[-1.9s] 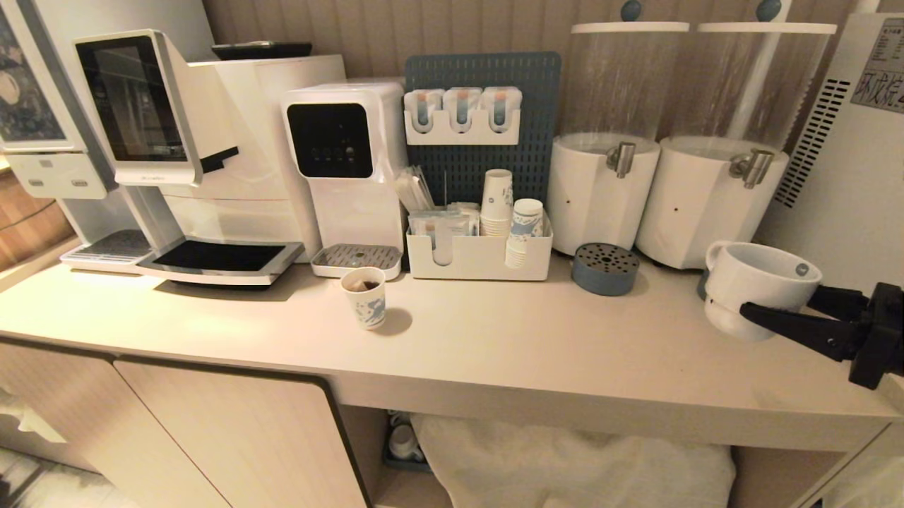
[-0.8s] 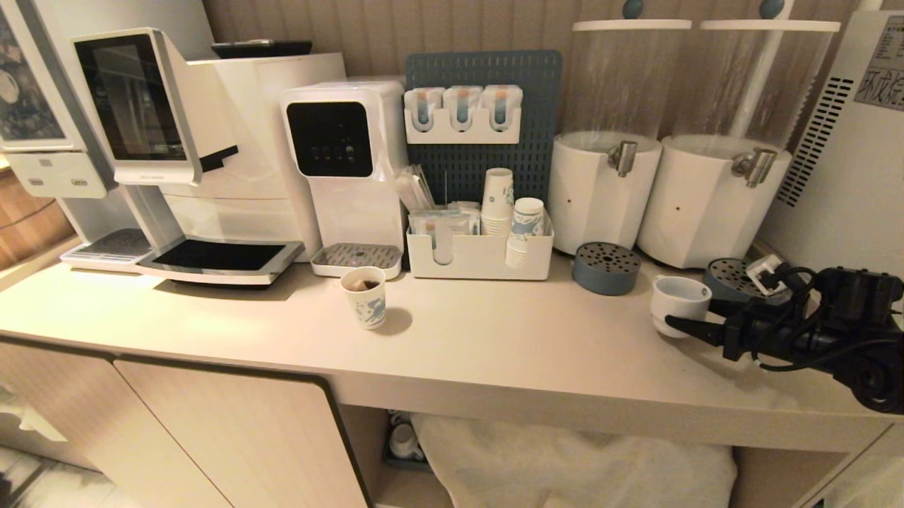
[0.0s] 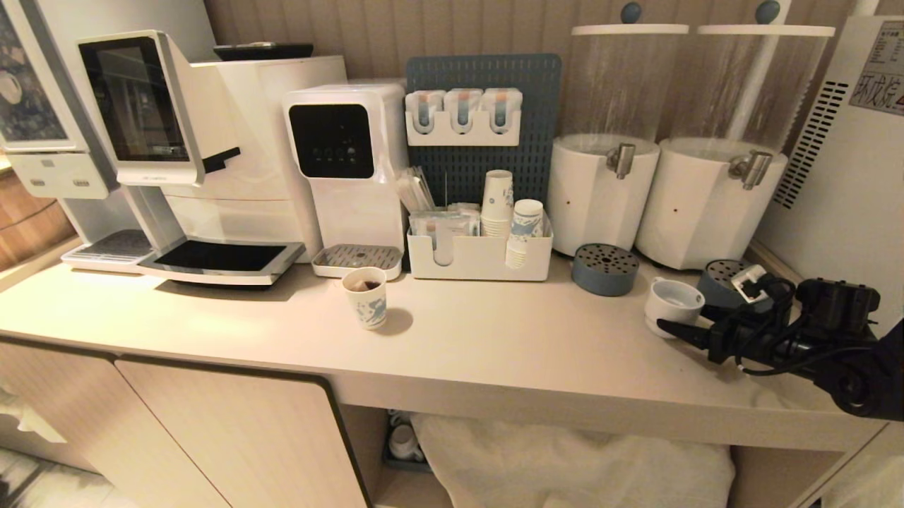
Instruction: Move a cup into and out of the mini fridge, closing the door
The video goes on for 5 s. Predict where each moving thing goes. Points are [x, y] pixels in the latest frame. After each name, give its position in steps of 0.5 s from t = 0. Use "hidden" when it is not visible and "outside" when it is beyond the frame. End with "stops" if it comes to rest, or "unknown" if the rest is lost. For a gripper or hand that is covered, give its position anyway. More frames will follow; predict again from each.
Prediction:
robot's right gripper: [689, 332] [688, 340] [688, 339] [702, 341] [760, 340] [867, 344] outside stops

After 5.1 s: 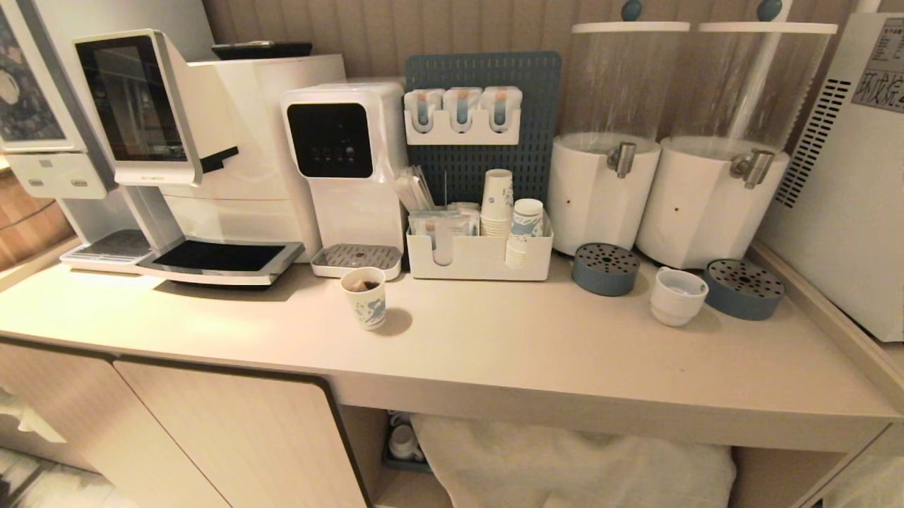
white ceramic mug: [678, 296] [661, 278] [641, 263] [608, 253] [549, 253] [491, 255] [434, 258] [377, 260] [320, 264] [264, 269] [236, 271]
mini fridge glass door: hidden hidden hidden hidden hidden hidden [853, 229] [829, 224] [792, 225] [748, 227] [725, 227]

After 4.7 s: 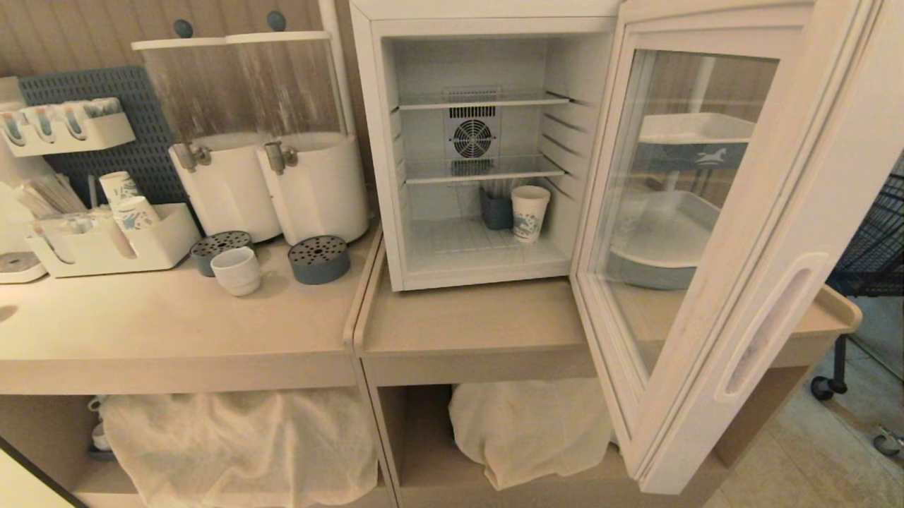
mini fridge glass door: [726, 227] [724, 227] [722, 227] [723, 227] [718, 224] [689, 211] [618, 189] [548, 167] [496, 151] stops
robot's right gripper: outside outside outside [852, 204] [826, 218] [709, 221] [600, 145] [518, 167] [538, 188] [615, 180] outside

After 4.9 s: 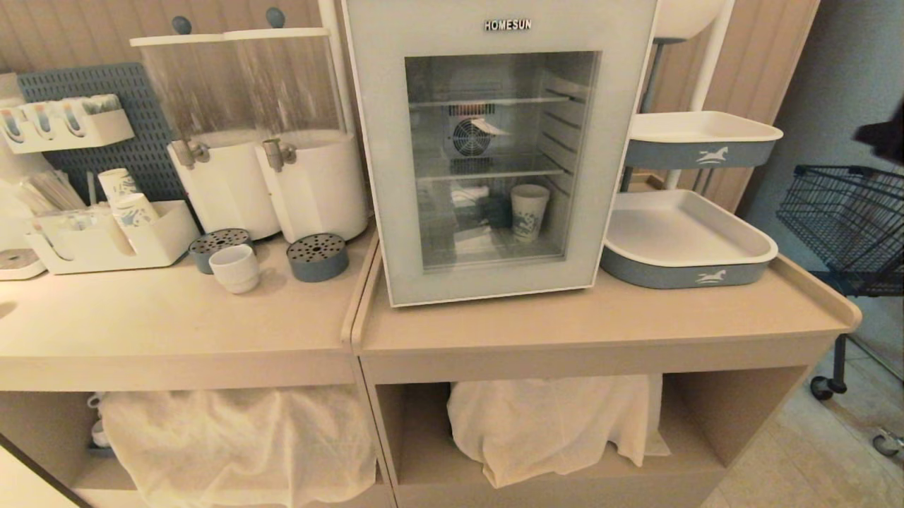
white ceramic mug: [234, 270] [234, 270] [234, 270] [234, 270] [249, 267] [304, 259] [361, 246] [419, 234] [470, 231] [521, 229] [572, 228]
mini fridge glass door: [497, 150] [497, 150] [497, 150] [497, 150] [514, 149] [578, 145] [633, 142] [690, 140] [759, 138] [807, 138] [840, 149]
robot's right gripper: [864, 139] outside stops

